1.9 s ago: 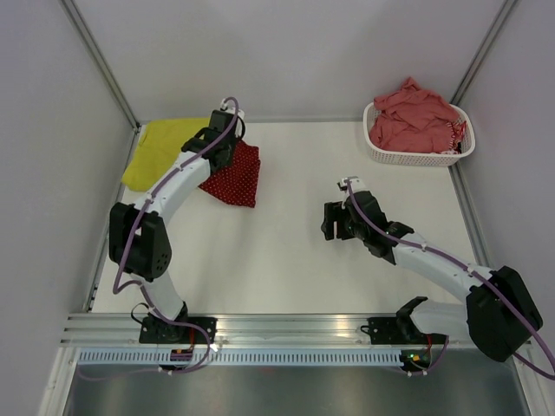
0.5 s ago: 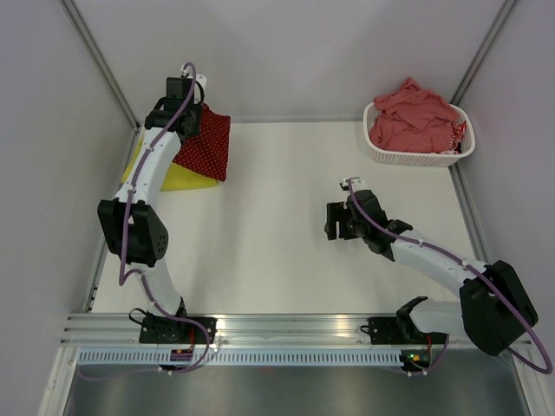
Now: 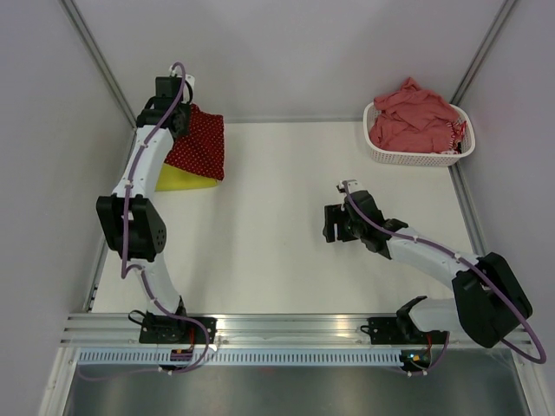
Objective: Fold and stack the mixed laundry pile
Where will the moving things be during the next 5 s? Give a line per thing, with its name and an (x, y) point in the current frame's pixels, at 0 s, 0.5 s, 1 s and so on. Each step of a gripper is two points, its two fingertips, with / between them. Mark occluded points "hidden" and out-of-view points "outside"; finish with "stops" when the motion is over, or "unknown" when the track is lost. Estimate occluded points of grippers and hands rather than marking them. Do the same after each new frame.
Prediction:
dark red polka-dot garment: (196, 146) (188, 151) (184, 153) (181, 155) stops
salmon pink t-shirt: (414, 121) (414, 121) (414, 121) (414, 121) (414, 121) (414, 121) (414, 121) (414, 121) (415, 114) (352, 91) (297, 167)
robot's left gripper: (176, 127)/(176, 127) (164, 139)/(164, 139) (158, 143)/(158, 143) (149, 145)/(153, 146) (124, 139)/(152, 134) (168, 143)/(194, 134) (224, 194)/(249, 191) (230, 209)/(255, 205) (231, 207)/(256, 202) (224, 211)/(248, 205) (203, 229)/(228, 218)
robot's right gripper: (324, 232)/(344, 228) (323, 233)/(344, 229) (322, 234)/(343, 231) (322, 234)/(342, 231) (321, 232)/(342, 229) (319, 208)/(345, 205) (373, 116)/(401, 121) (396, 121)/(419, 125) (417, 105)/(417, 105) (362, 26)/(362, 26) (350, 171)/(379, 174)

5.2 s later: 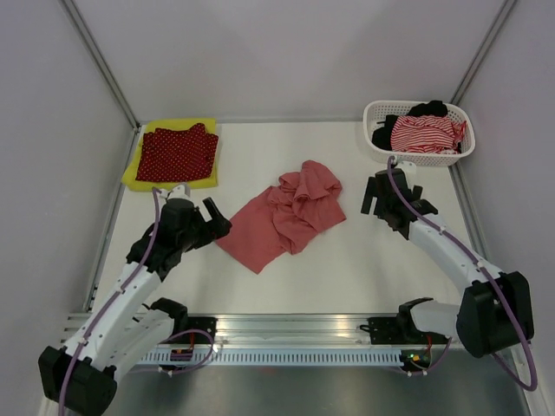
salmon pink t-shirt: (284, 215) (284, 215) (284, 215) (281, 216) (280, 215) (286, 207) (292, 199) (294, 205) (292, 213) (288, 195) (268, 149)
robot's left gripper: (205, 235)/(230, 224) (213, 250)/(238, 238) (235, 226)/(235, 226) (234, 226)/(234, 226) (233, 231)/(233, 231) (230, 226)/(230, 226) (176, 158)/(176, 158) (134, 151)/(134, 151) (161, 176)/(161, 176) (158, 155)/(158, 155) outside
robot's right gripper: (369, 205)/(398, 211) (334, 217)/(361, 215) (316, 226)/(341, 221) (306, 230)/(331, 225) (310, 226)/(326, 224) (327, 216)/(327, 216) (413, 152)/(413, 152) (476, 146)/(476, 146) (410, 153)/(410, 153) (407, 135)/(407, 135) outside

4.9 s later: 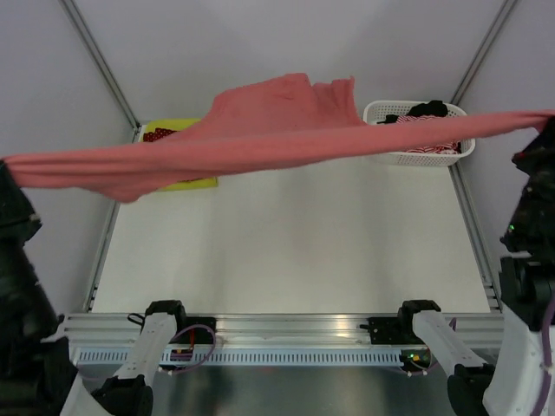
salmon pink t-shirt: (265, 137) (299, 248) (288, 251) (290, 250) (291, 250) (291, 250) (291, 250) (291, 250) (291, 250) (287, 229) (304, 194)
robot's left gripper: outside (24, 168)/(24, 168) (167, 202)/(167, 202) (171, 191)/(171, 191) (173, 199)/(173, 199) (174, 201)/(174, 201) (174, 201)/(174, 201) (174, 201)/(174, 201) (172, 197)/(172, 197) (128, 139)/(128, 139) outside
robot's right gripper: outside (536, 141)/(536, 141) (401, 193)/(401, 193) (385, 171)/(412, 177) (308, 254)/(335, 247) (312, 278)/(340, 272) (319, 278)/(340, 274) (332, 272)/(333, 272) (344, 239)/(344, 239) (413, 140)/(413, 140) (536, 126)/(536, 126)

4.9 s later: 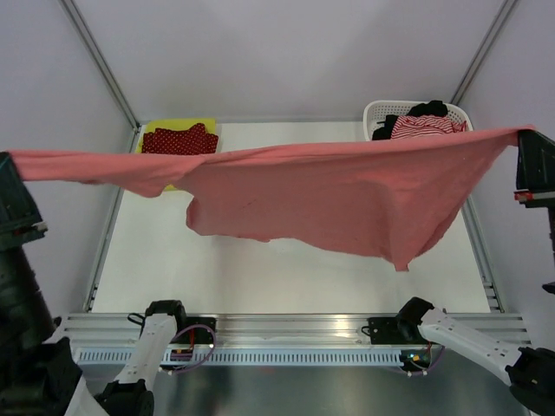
salmon pink t-shirt: (308, 189) (269, 238) (260, 267) (280, 246) (278, 222) (278, 221) (279, 221) (279, 220) (277, 222) stops
robot's left gripper: outside outside (154, 121)/(154, 121) (203, 137)/(203, 137) (205, 117)/(221, 111) (200, 110)/(225, 102) (220, 202)/(244, 193) (221, 232)/(243, 219) (209, 238)/(232, 223) (203, 246)/(228, 232) (208, 233)/(233, 219)
robot's right gripper: (526, 122)/(526, 122) (545, 158)/(545, 158) (384, 153)/(384, 153) (365, 157)/(365, 157) (364, 135)/(364, 135) (355, 130)/(382, 132) (355, 208)/(384, 210) (361, 227)/(389, 226) (392, 219)/(420, 224) (345, 203)/(371, 204) (335, 198)/(360, 199)

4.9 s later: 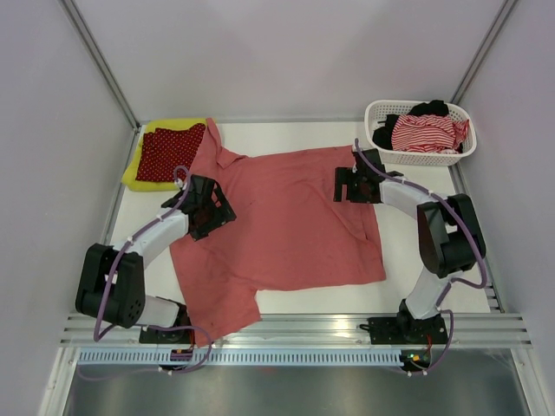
robot's left gripper: (208, 233)/(233, 218) (208, 233)/(233, 220) (209, 234)/(233, 221) (209, 235)/(233, 221) (210, 237)/(234, 224) (210, 236)/(234, 223) (212, 227)/(236, 213) (213, 229)/(237, 216) (212, 233)/(236, 220) (215, 223)/(239, 210) (216, 222)/(239, 210)
robot's right gripper: (335, 198)/(360, 199) (338, 197)/(362, 198) (347, 197)/(355, 197) (356, 196)/(356, 196) (364, 185)/(364, 185) (363, 187)/(378, 187) (337, 173)/(363, 174) (327, 170)/(351, 170) (333, 161)/(357, 161) (331, 167)/(358, 167) (336, 217)/(362, 221)

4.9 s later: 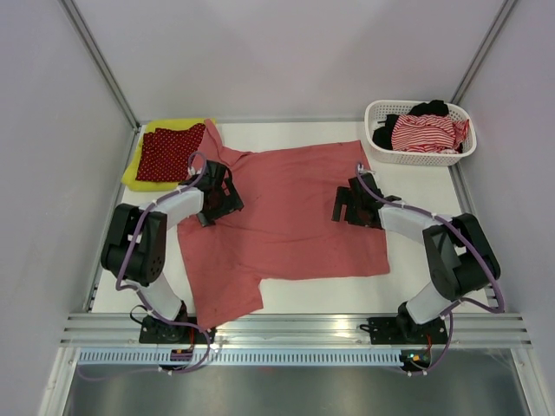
salmon pink t-shirt: (278, 217) (291, 210) (290, 209) (290, 209) (290, 209) (290, 209) (291, 212) (295, 217) (297, 222) (296, 220) (296, 210)
robot's left gripper: (216, 222)/(239, 210) (235, 205)/(258, 195) (216, 239)/(242, 226) (213, 303)/(240, 289) (227, 298)/(227, 298) (231, 295)/(231, 295) (231, 291)/(231, 291) (229, 298)/(229, 298) (230, 292)/(230, 292) (239, 266)/(239, 266) (232, 229)/(232, 229)
robot's right gripper: (336, 217)/(362, 221) (363, 200)/(387, 210) (373, 193)/(397, 205) (375, 201)/(399, 214) (381, 206)/(406, 221) (390, 244)/(408, 263) (394, 252)/(394, 252) (403, 259)/(403, 259) (408, 265)/(408, 265) (401, 255)/(401, 255) (397, 221)/(397, 221)

